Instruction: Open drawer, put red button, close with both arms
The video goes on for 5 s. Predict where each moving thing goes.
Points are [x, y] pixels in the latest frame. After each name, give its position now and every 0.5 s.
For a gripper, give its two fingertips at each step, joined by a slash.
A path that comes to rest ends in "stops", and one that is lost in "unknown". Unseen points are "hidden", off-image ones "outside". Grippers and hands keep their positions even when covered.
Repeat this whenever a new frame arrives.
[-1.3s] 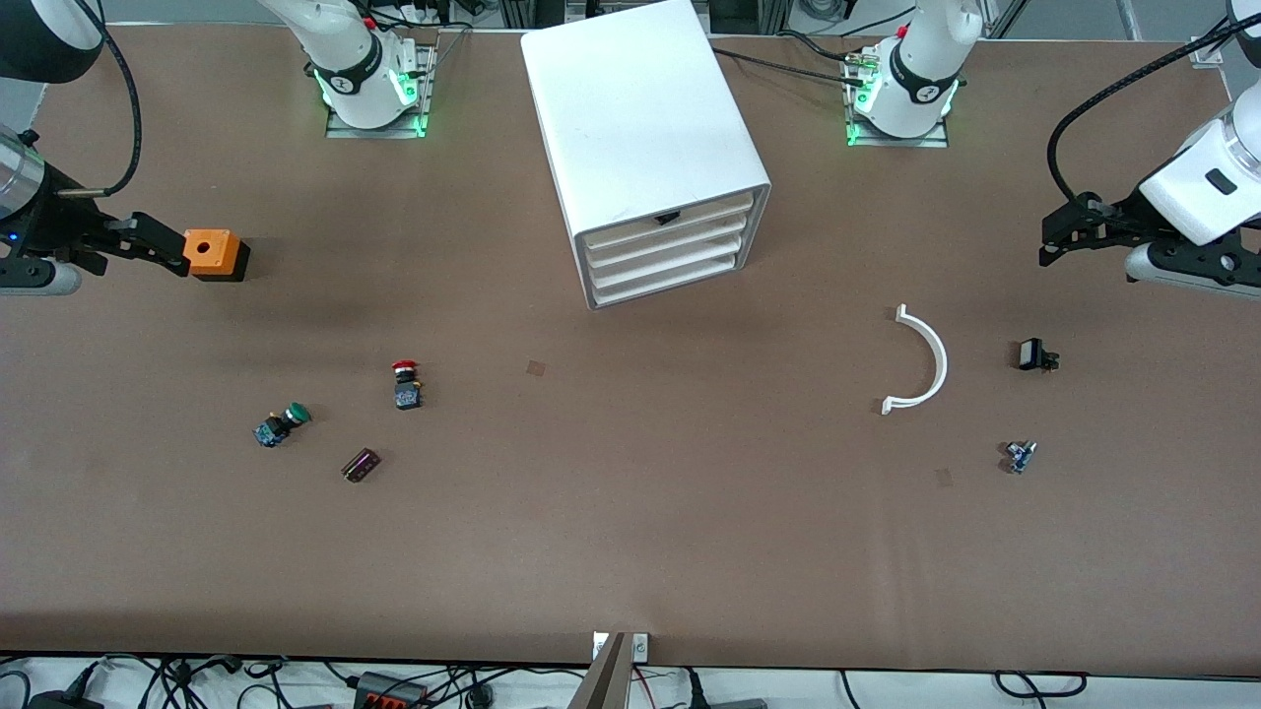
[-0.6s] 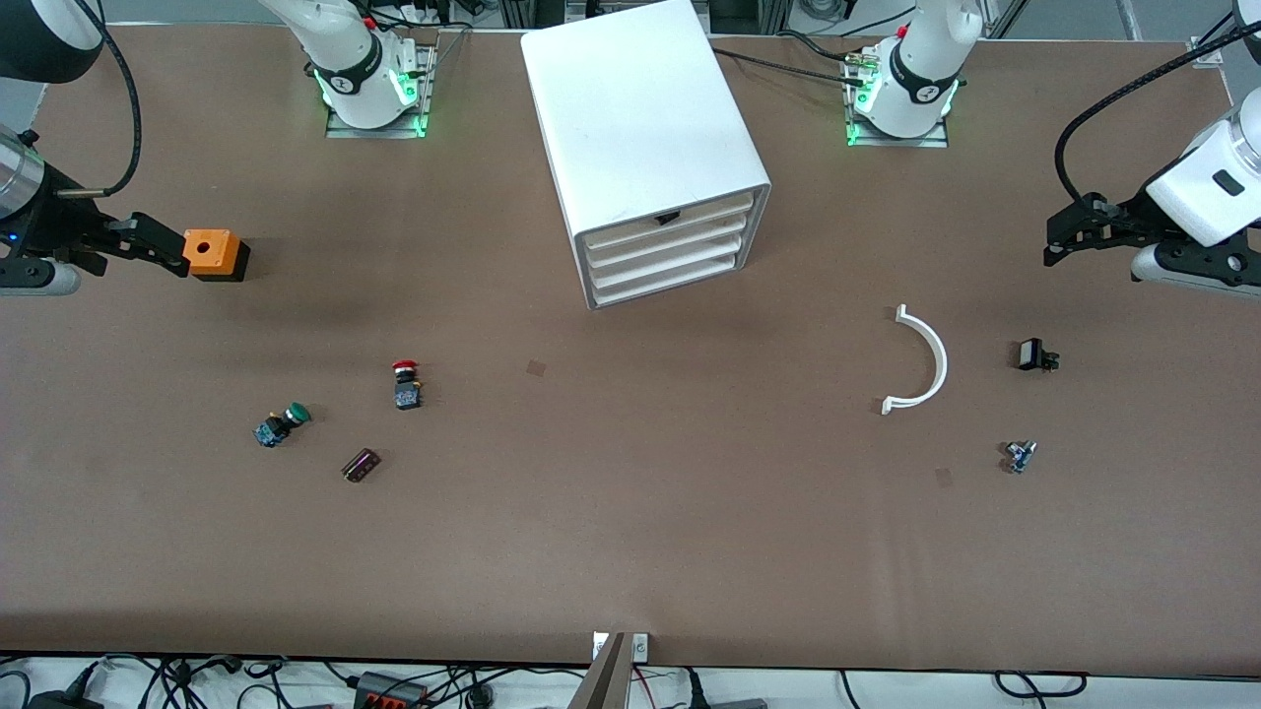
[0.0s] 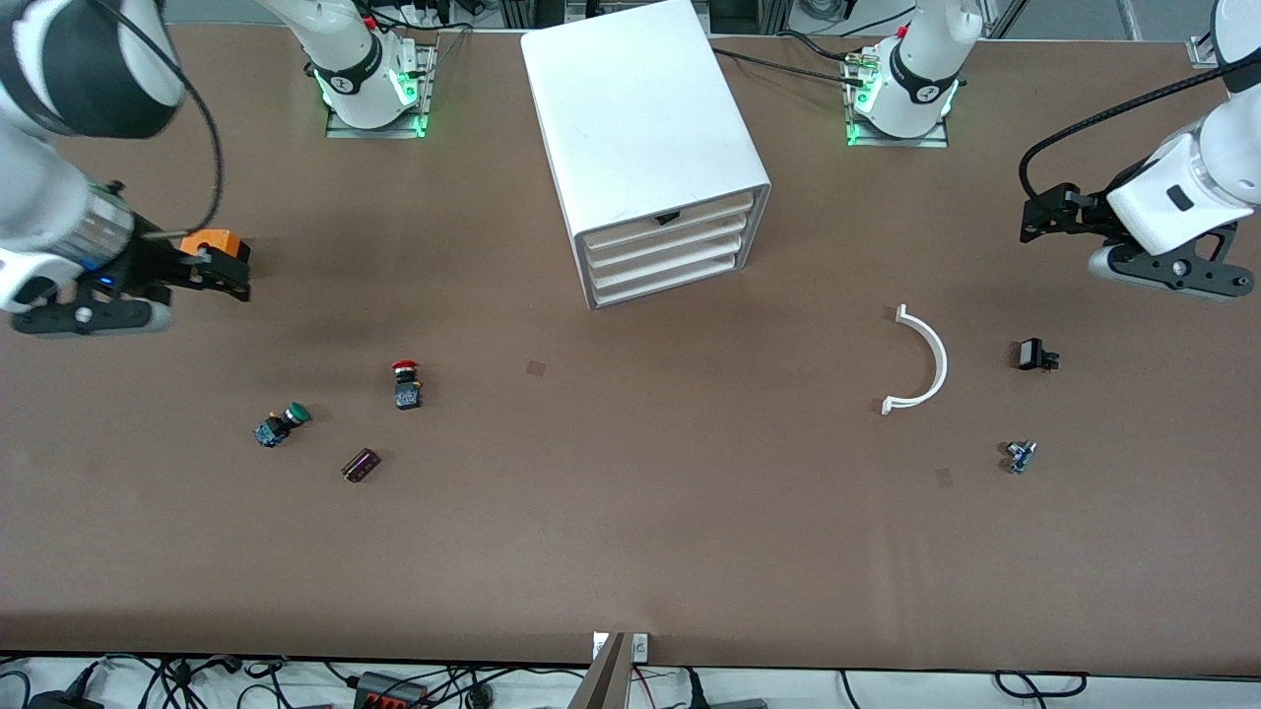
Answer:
red push button: [406, 384] [406, 384] [406, 384] [406, 384] [406, 384] [406, 384] [406, 384] [403, 392] [461, 377] [576, 328] hidden
white drawer: [654, 177] [654, 177] [654, 177] [654, 177] [654, 177] [654, 177] [654, 177] [663, 218] [677, 265] [685, 287] [686, 289]
robot's left gripper: [1025, 237]/[1100, 252] [938, 196]/[999, 220] [809, 242]/[846, 263] [720, 251]/[741, 275] [710, 232]/[720, 258] [707, 225]/[711, 243] [704, 229]/[705, 233] [714, 269]/[715, 272] [735, 320]/[736, 323] [744, 334]/[746, 338] [780, 350]/[795, 357]
robot's right gripper: [167, 298]/[240, 294] [287, 346]/[352, 333] [335, 378]/[393, 365] [350, 393]/[405, 380] [367, 393]/[419, 380] [382, 390]/[432, 378] [395, 390]/[420, 384] [385, 406]/[409, 400] [434, 403]/[462, 394] [555, 352]/[583, 343] [632, 307]/[657, 297]

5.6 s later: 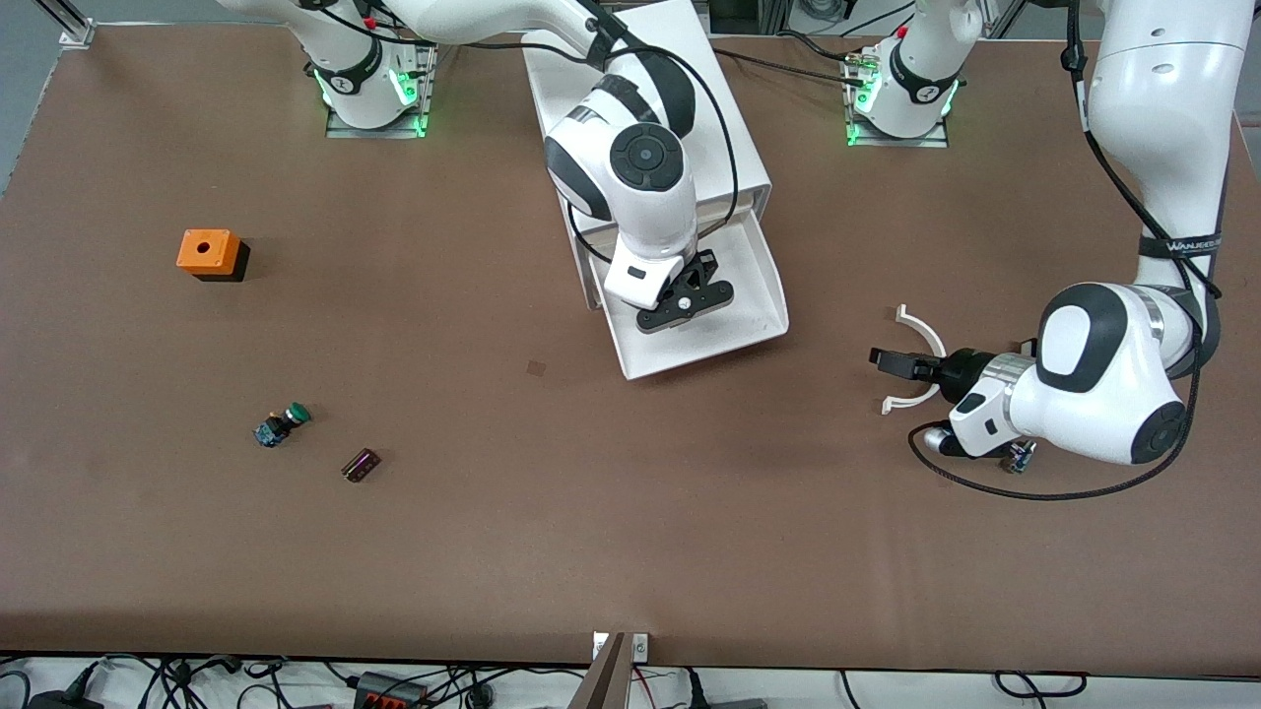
red push button: hidden [677, 305] [674, 307] [674, 307] [674, 307] [673, 305] [666, 282] hidden hidden hidden hidden
white drawer: [686, 289] [686, 289] [686, 289] [686, 289] [686, 289] [685, 286] [675, 254] [666, 220] [657, 186] stops
robot's left gripper: [872, 354]/[916, 359] [927, 368]/[983, 376] [931, 382]/[986, 389] [905, 405]/[958, 405] [795, 424]/[847, 412] [705, 399]/[755, 384] [676, 331]/[728, 319] [679, 287]/[731, 276] [666, 265]/[719, 256] [667, 256]/[719, 248] [711, 317]/[767, 303]
robot's right gripper: [657, 307]/[682, 298] [661, 315]/[686, 306] [646, 330]/[703, 311] [529, 381]/[594, 368] [365, 407]/[435, 395] [242, 402]/[313, 396] [126, 363]/[201, 364] [78, 319]/[155, 322] [98, 291]/[174, 292] [108, 261]/[183, 263] [111, 260]/[185, 261]

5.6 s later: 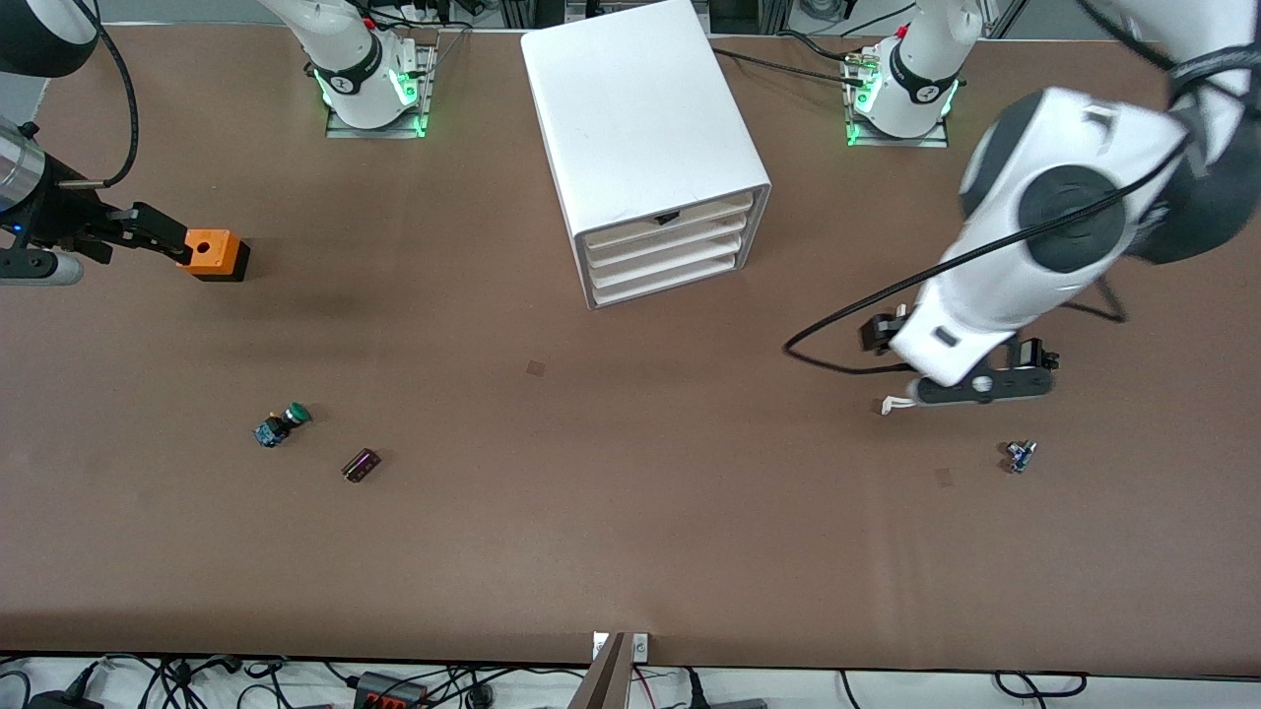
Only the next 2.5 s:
robot's left gripper: [880, 346]/[954, 339] [1006, 296]/[1086, 307] [1047, 257]/[1125, 274] [1053, 262]/[1133, 278] [1049, 258]/[1128, 269] [1046, 257]/[1126, 269]

